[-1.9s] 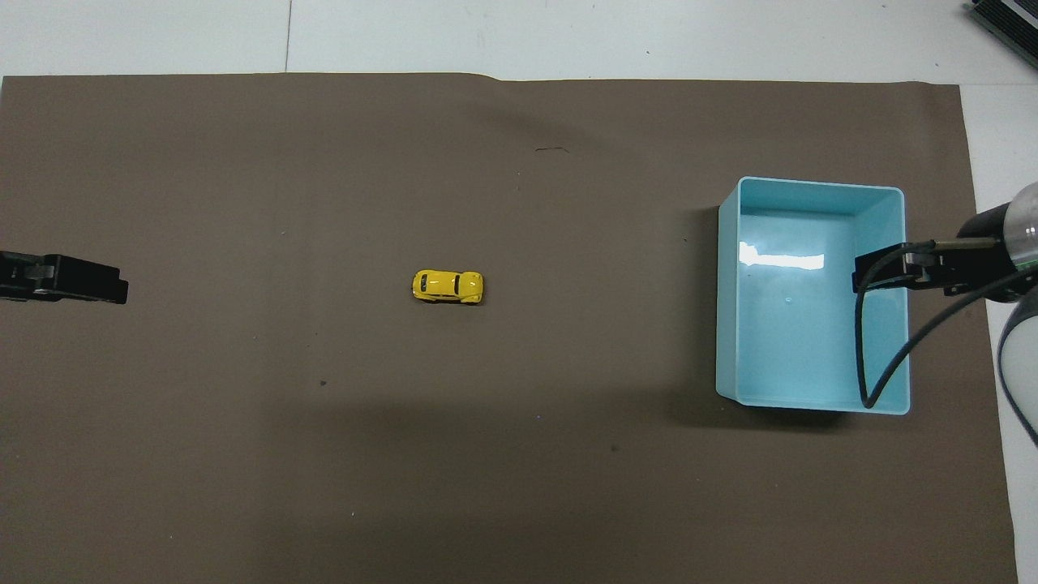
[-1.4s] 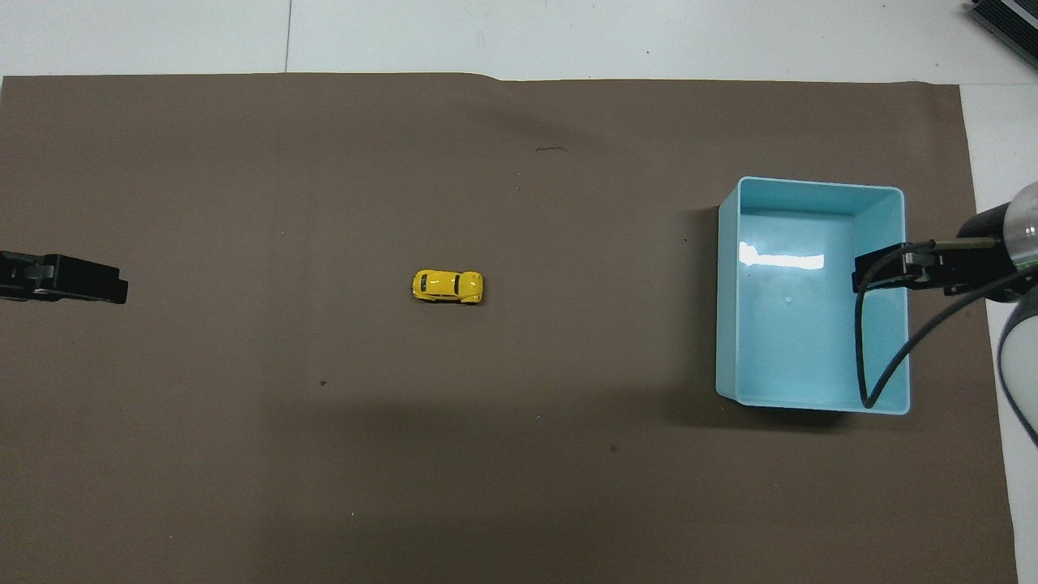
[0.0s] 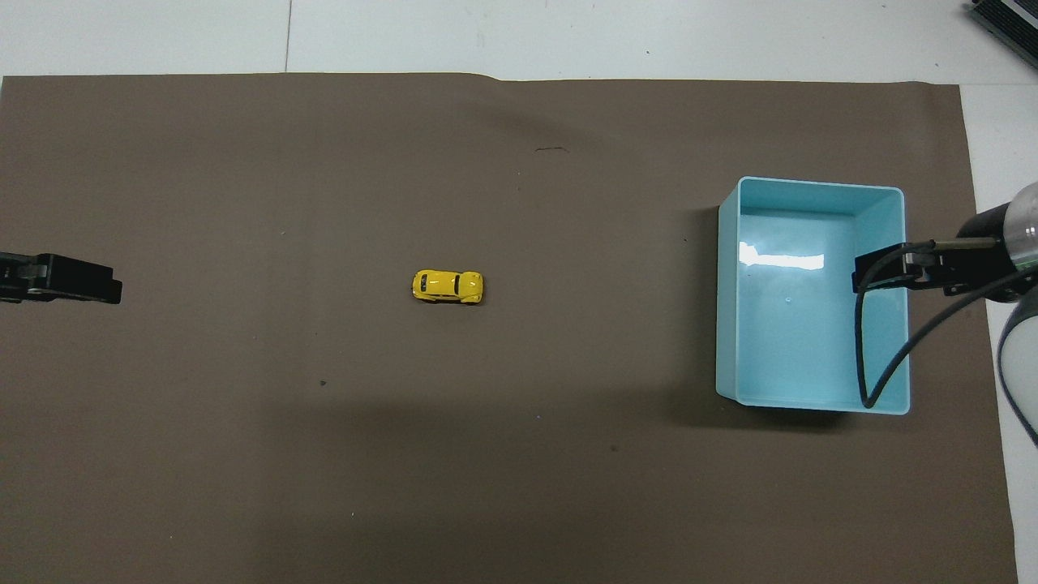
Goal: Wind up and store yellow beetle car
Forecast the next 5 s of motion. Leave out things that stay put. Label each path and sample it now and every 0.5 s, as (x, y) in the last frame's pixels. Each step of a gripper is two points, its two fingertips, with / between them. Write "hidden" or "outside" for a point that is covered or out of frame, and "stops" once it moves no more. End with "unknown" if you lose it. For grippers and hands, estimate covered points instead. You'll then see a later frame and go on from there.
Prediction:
robot's left gripper: (108, 291)/(13, 291) (126, 289)/(35, 301) (147, 287)/(61, 310) (150, 265)/(85, 320) (210, 227)/(188, 299) (285, 219)/(291, 286) (342, 218)/(357, 278) (392, 227)/(409, 284) (433, 249)/(450, 302) (438, 252)/(454, 302) (445, 270)/(451, 296)

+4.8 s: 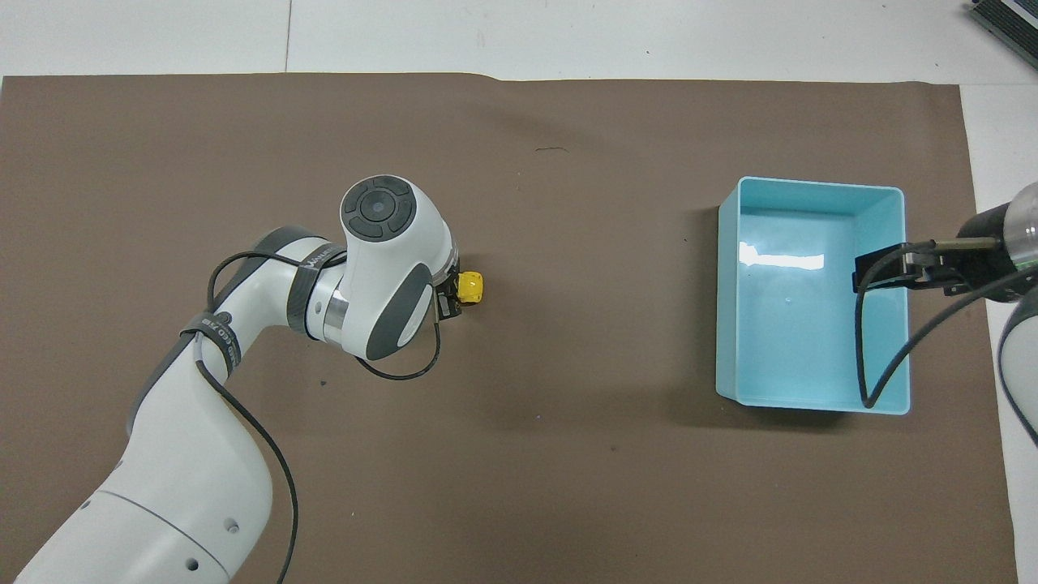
yellow toy beetle car: (448, 287) (449, 287) (443, 286) (416, 286) (392, 284) (386, 284) (455, 284) (587, 282) (675, 279) stops
robot's left gripper: (442, 264)/(451, 299) (447, 270)/(451, 297) (443, 270)/(446, 297) (415, 269)/(417, 297) (388, 268)/(390, 295) (382, 269)/(384, 299) (375, 253)/(378, 308) (368, 240)/(371, 297) (352, 217)/(356, 277) (341, 193)/(339, 257) (301, 189)/(276, 252)

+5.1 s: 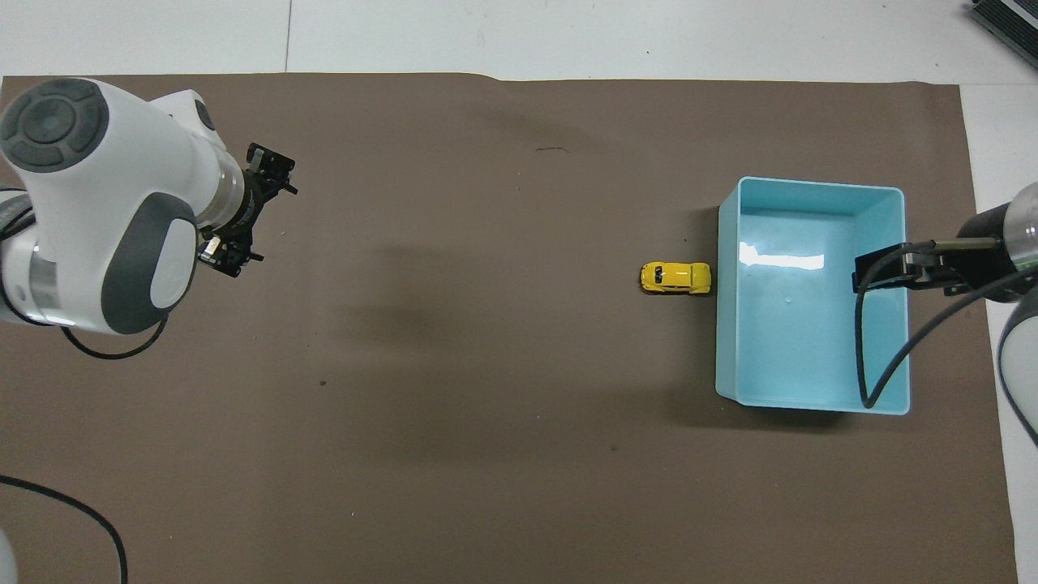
robot's left gripper: (288, 190)/(259, 252) (257, 203)/(203, 251) (213, 224)/(140, 246) (170, 239)/(90, 248) (133, 245)/(44, 255) (95, 263)/outside (89, 260)/outside stops
robot's right gripper: (947, 284)/(861, 282) (950, 284)/(864, 281) (933, 278)/(847, 276) (879, 287)/(793, 273) (831, 301)/(752, 268) (807, 307)/(742, 252) (795, 312)/(750, 242) (760, 308)/(740, 233) (715, 303)/(707, 235) (701, 301)/(694, 238) (693, 308)/(687, 249)

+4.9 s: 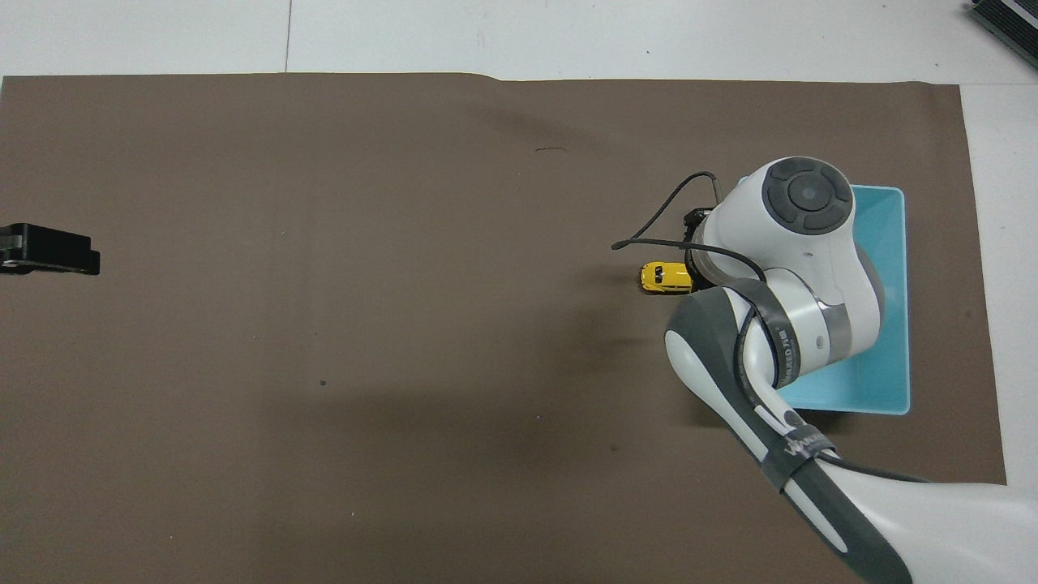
yellow toy beetle car: (675, 279) (675, 279) (675, 279) (679, 281) (680, 278) (674, 268) (674, 262) (687, 262) (707, 260) (743, 260) (785, 266)
robot's right gripper: (694, 308)/(688, 248) (684, 305)/(678, 248) (674, 307)/(669, 253) (674, 299)/(670, 267) (674, 292)/(671, 263) (663, 281)/(660, 251) (657, 276)/(653, 244) (671, 277)/(663, 243) (696, 278)/(680, 245) (748, 279)/(723, 252) (794, 277)/(763, 257)

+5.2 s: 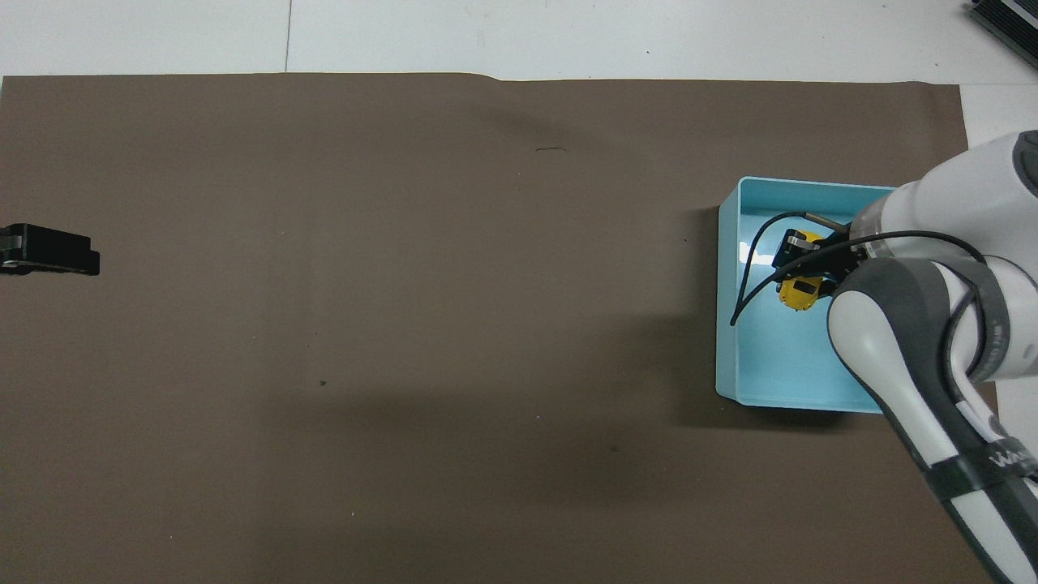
yellow toy beetle car: (803, 271) (820, 292) (806, 304) (796, 315) (790, 321) stops
robot's right gripper: (816, 290)/(782, 275) (834, 307)/(800, 301) (821, 316)/(789, 311) (809, 324)/(778, 319) (804, 333)/(775, 328) (823, 325)/(767, 316) (853, 301)/(790, 292) (849, 291)/(782, 285) (890, 285)/(814, 277) (942, 283)/(856, 274) (971, 285)/(882, 273)

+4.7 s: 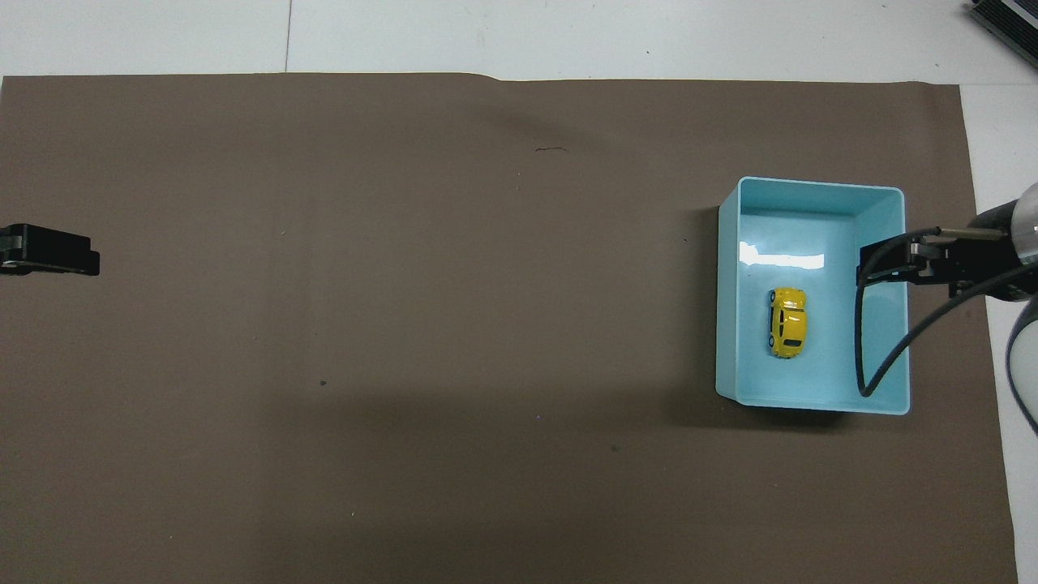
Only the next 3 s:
robot's right gripper: (952, 286)/(865, 276) (981, 287)/(890, 275) (987, 285)/(894, 273) (980, 285)/(887, 274) (970, 286)/(877, 276) stops

